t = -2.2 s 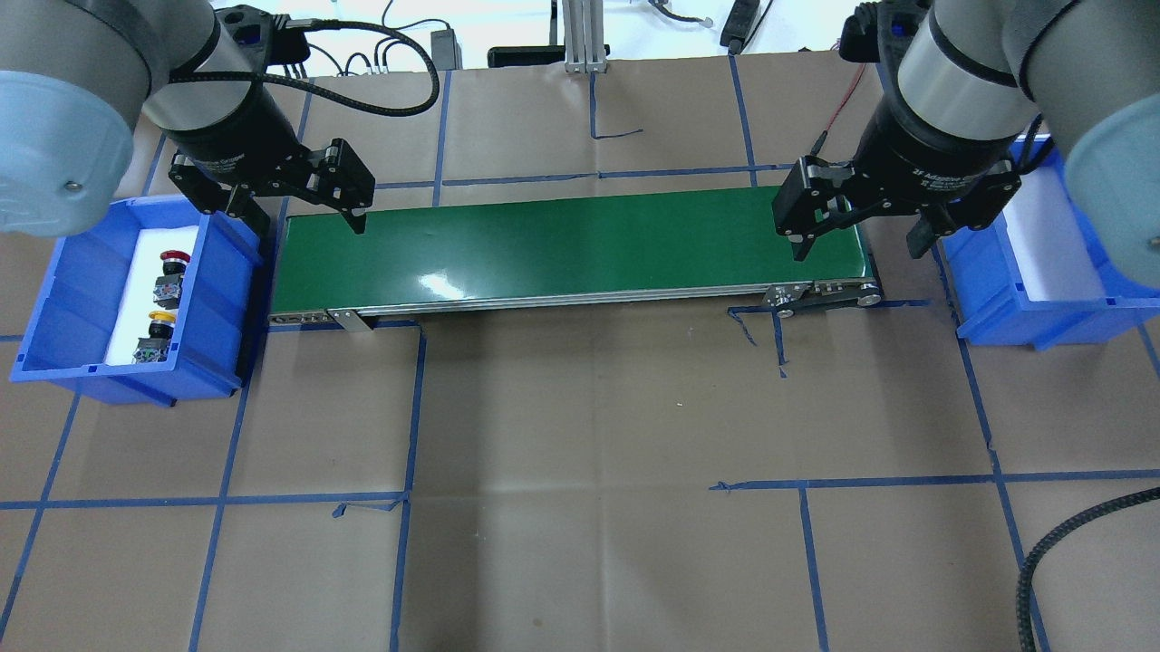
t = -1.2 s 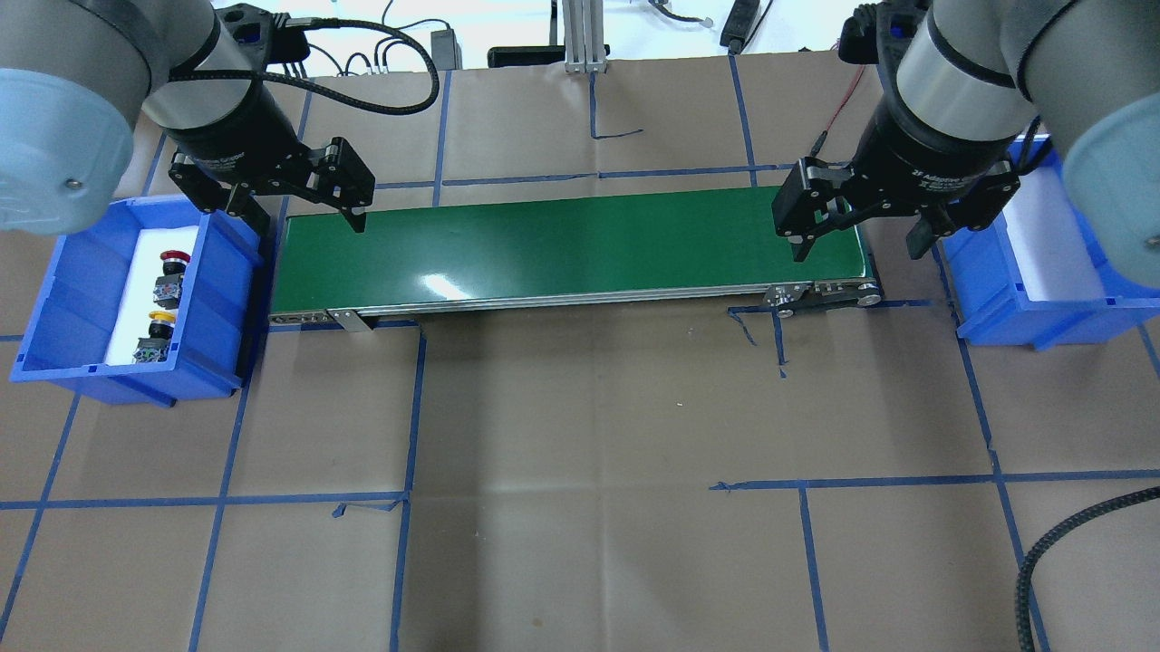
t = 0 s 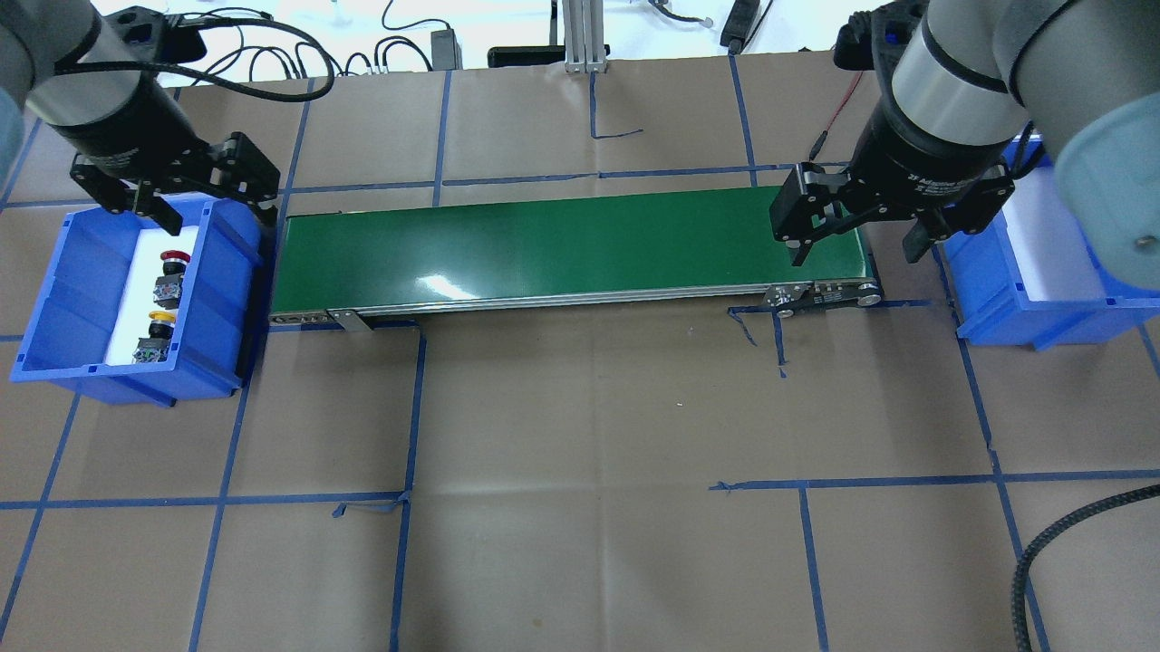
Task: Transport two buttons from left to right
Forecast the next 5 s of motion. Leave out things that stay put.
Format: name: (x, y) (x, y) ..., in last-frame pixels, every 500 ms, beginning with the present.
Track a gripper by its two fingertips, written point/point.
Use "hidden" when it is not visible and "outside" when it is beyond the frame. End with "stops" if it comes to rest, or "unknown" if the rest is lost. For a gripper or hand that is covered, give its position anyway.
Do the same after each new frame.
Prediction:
yellow-capped push button: (156, 337) (156, 337) (156, 337) (156, 337) (156, 337) (156, 337) (156, 337) (154, 337) (153, 337) (133, 326) (96, 298)
robot's left gripper: (208, 230)/(294, 220) (58, 246)/(140, 241) outside/(78, 264) (27, 275)/(100, 269) (79, 296)/(146, 293) (112, 318)/(175, 315) (122, 336)/(183, 332) (136, 349)/(196, 344) (144, 345)/(185, 342) (138, 335)/(165, 333) (83, 296)/(112, 294)

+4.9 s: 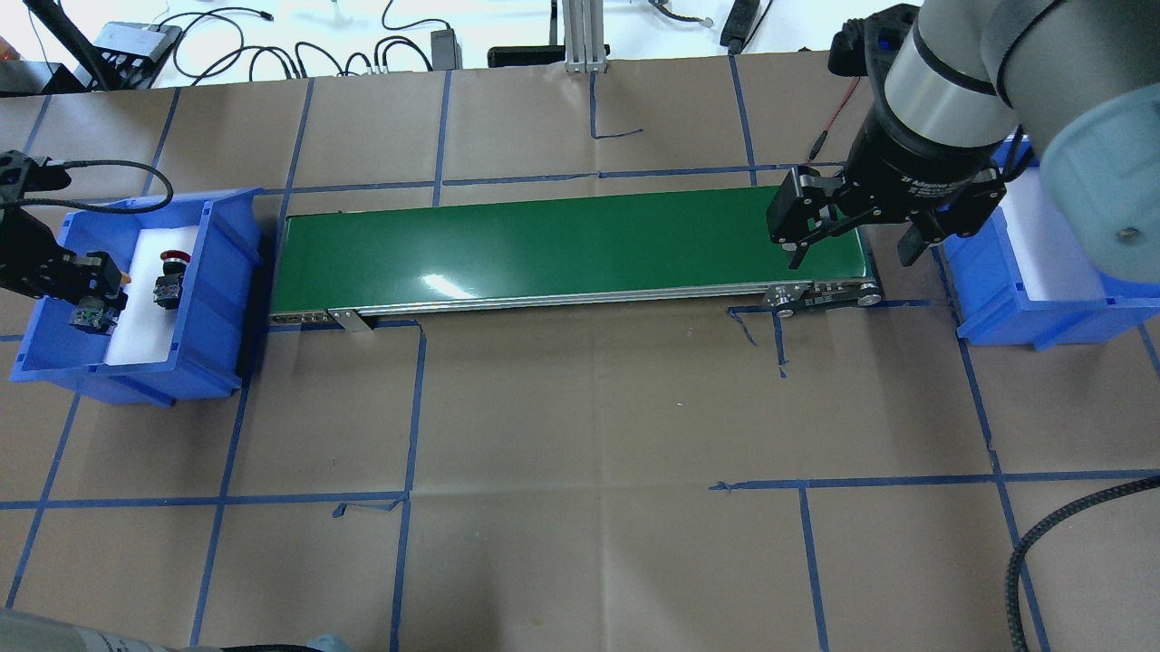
yellow-capped push button: (100, 304) (85, 260) (171, 217) (260, 202) (307, 219) (325, 233) (343, 247) (362, 251) (380, 250) (395, 249) (410, 247)
robot's left gripper: (91, 302)/(120, 300) (70, 271)/(100, 269) (151, 214)/(181, 213) (255, 198)/(285, 197) (304, 222)/(334, 220) (327, 246)/(355, 242) (335, 254)/(362, 249) (312, 240)/(371, 231) (276, 212)/(346, 201) (238, 189)/(315, 176) (186, 189)/(262, 181)

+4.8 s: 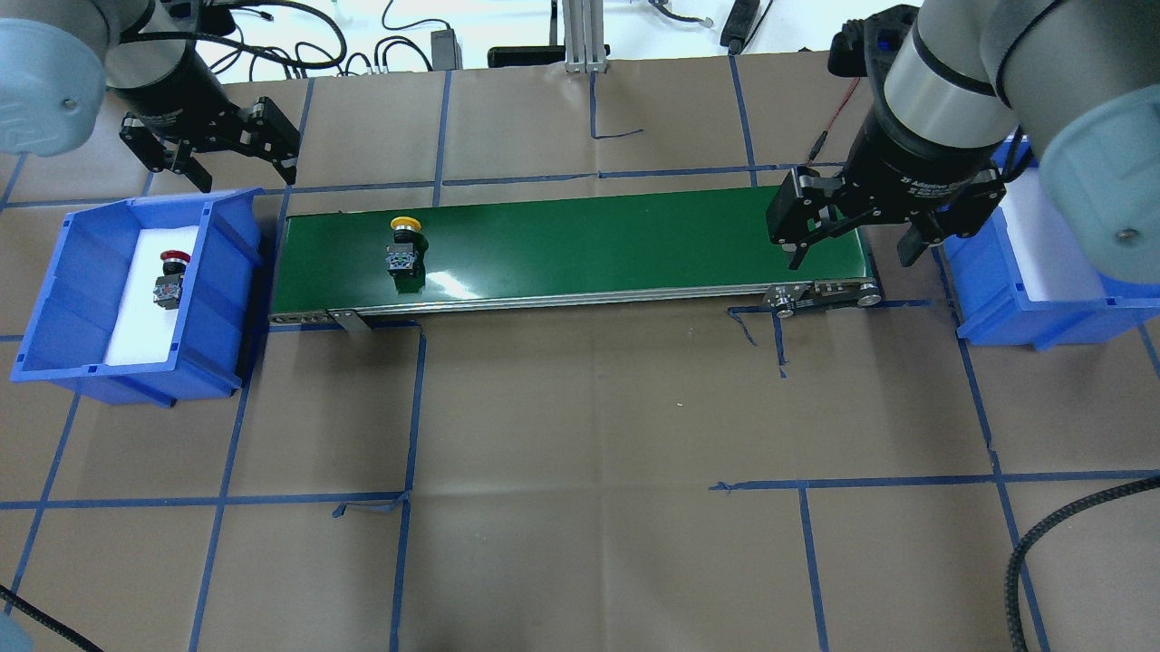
yellow-capped push button: (404, 248) (417, 247) (433, 246) (449, 245) (460, 244) (478, 243) (492, 242) (505, 241) (520, 240) (535, 239) (555, 237)
red-capped push button: (170, 279) (170, 279) (170, 279) (170, 279) (170, 279) (170, 279) (170, 279) (167, 277) (159, 272) (141, 264) (95, 239)
robot's left gripper: (223, 188)/(299, 178) (129, 201)/(202, 195) (65, 216)/(134, 213) (72, 233)/(138, 229) (99, 250)/(162, 247) (132, 263)/(190, 261) (148, 270)/(203, 269) (160, 270)/(200, 270) (166, 268)/(185, 268) (134, 253)/(155, 252) (87, 232)/(110, 231)

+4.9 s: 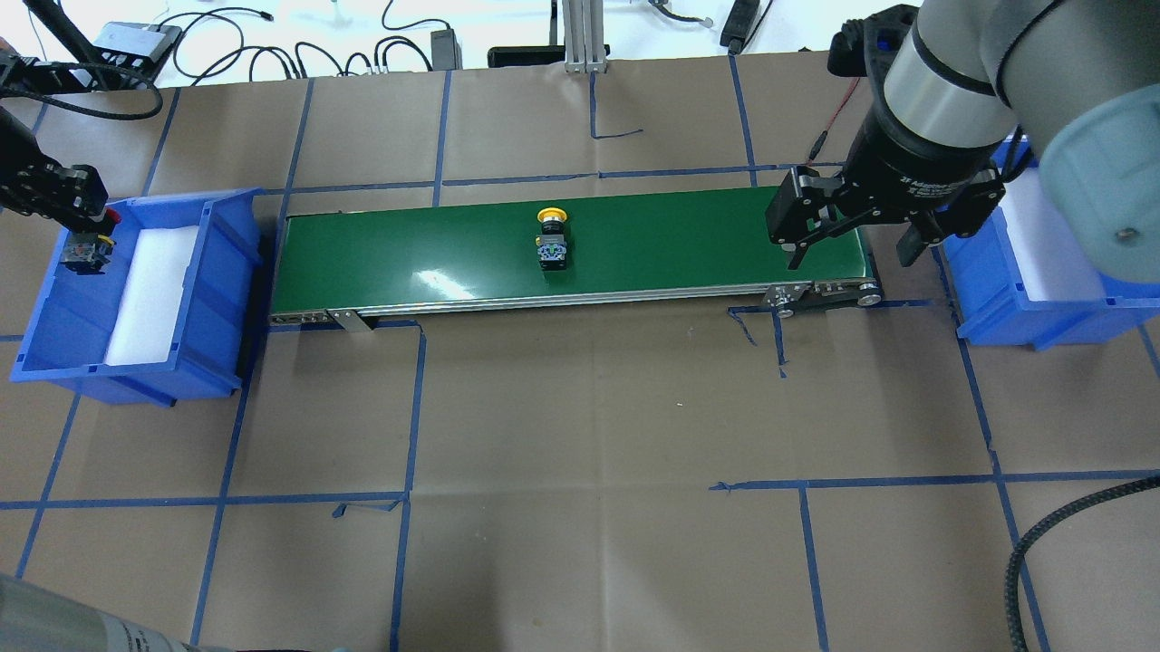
yellow-capped push button: (553, 237) (568, 237) (584, 236) (602, 235) (619, 234) (631, 233) (648, 232) (666, 231) (682, 230) (702, 230) (719, 229)
red-capped push button: (91, 243) (128, 222) (220, 215) (284, 217) (307, 232) (328, 242) (337, 246) (349, 246) (366, 245) (384, 244) (402, 243)
robot's left gripper: (90, 234)/(113, 233) (110, 213)/(133, 212) (210, 187)/(235, 185) (270, 201)/(294, 198) (294, 218)/(317, 216) (322, 230)/(344, 230) (329, 230)/(350, 230) (322, 233)/(360, 232) (295, 220)/(359, 217) (272, 210)/(343, 205) (278, 219)/(359, 212)
robot's right gripper: (794, 260)/(897, 258) (794, 260)/(897, 258) (788, 259)/(887, 256) (761, 199)/(849, 199) (737, 167)/(817, 169) (698, 182)/(768, 188) (698, 193)/(766, 201) (700, 202)/(768, 209) (696, 216)/(761, 223) (694, 211)/(758, 218) (702, 225)/(766, 230)

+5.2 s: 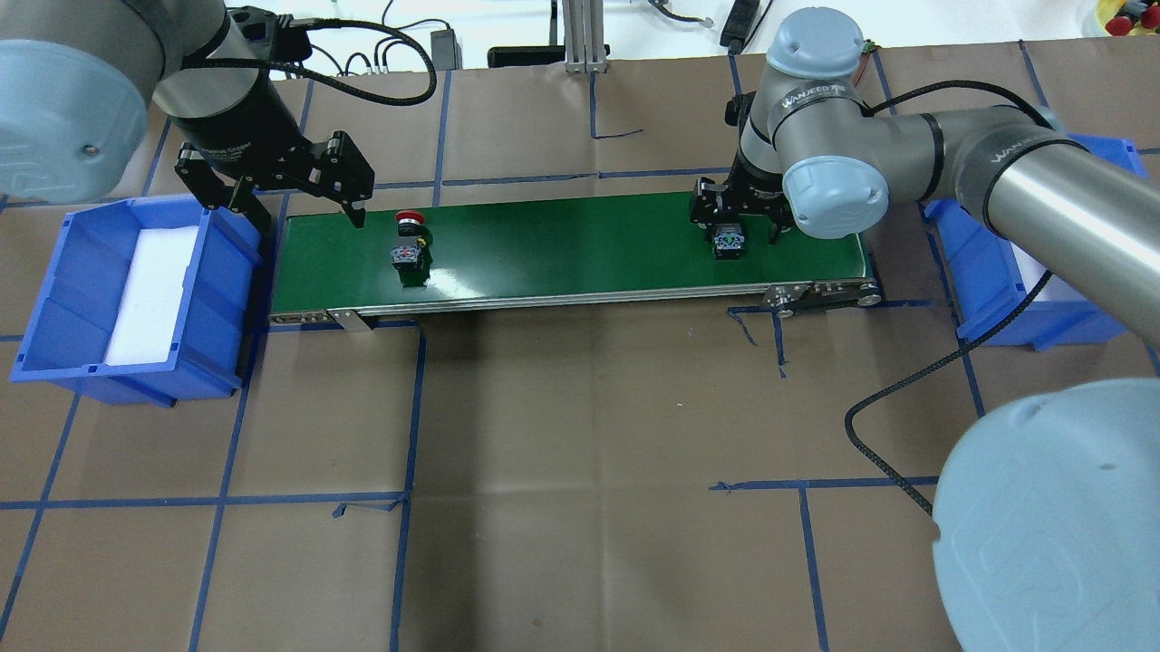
yellow-capped push button: (727, 228) (752, 224) (866, 194) (979, 163) (1054, 154) (1090, 166) (1077, 213) (1064, 260) (1056, 273) (1049, 275) (1044, 277)
red-capped push button: (410, 243) (421, 242) (440, 241) (459, 240) (473, 238) (485, 237) (503, 236) (521, 234) (540, 233) (558, 231) (577, 230)
robot's right gripper: (709, 232)/(773, 235) (721, 241)/(762, 243) (753, 223)/(783, 224) (899, 169)/(932, 168) (1055, 165)/(1088, 160) (1080, 205)/(1112, 201) (1053, 259)/(1083, 254) (1043, 285)/(1072, 281) (1037, 293)/(1065, 290) (1028, 290)/(1072, 284) (1049, 251)/(1115, 242)

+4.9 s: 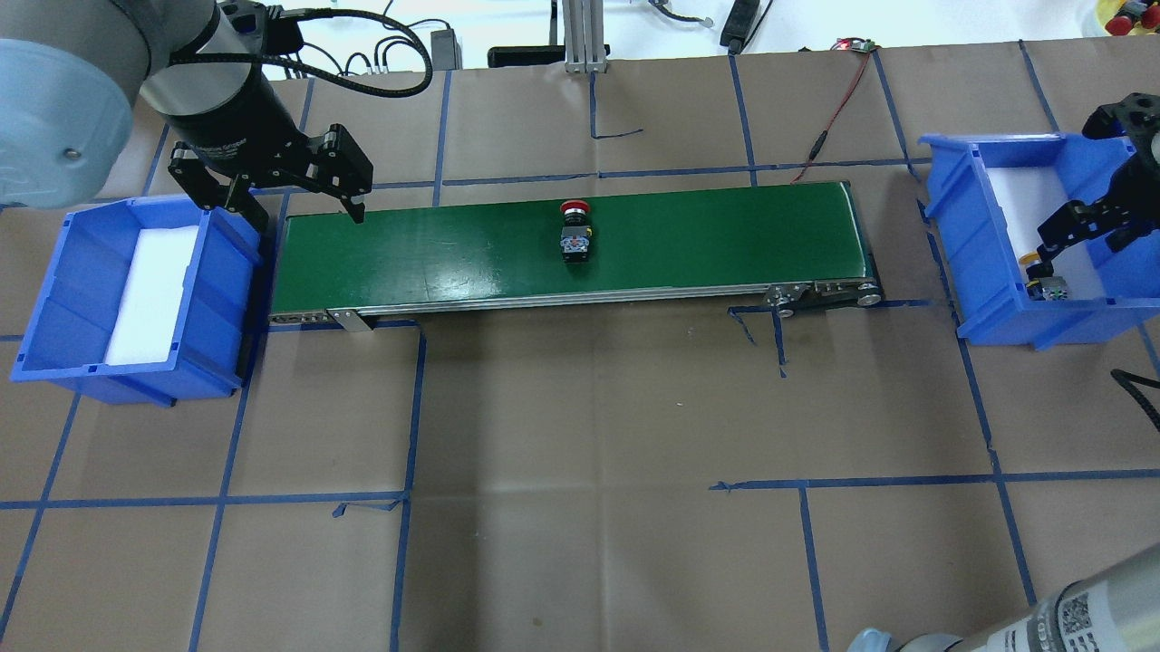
red-capped push button: (575, 230) (590, 229) (607, 228) (625, 227) (642, 225) (658, 225) (675, 223) (689, 223) (705, 221) (722, 221) (738, 221)
robot's right gripper: (1043, 259)/(1106, 251) (1075, 187)/(1156, 175) (1005, 151)/(1094, 154) (853, 149)/(942, 151) (777, 139)/(861, 136) (755, 159)/(832, 159) (740, 180)/(813, 182) (721, 190)/(789, 195) (716, 194)/(781, 201) (705, 205)/(769, 212) (712, 221)/(772, 226)

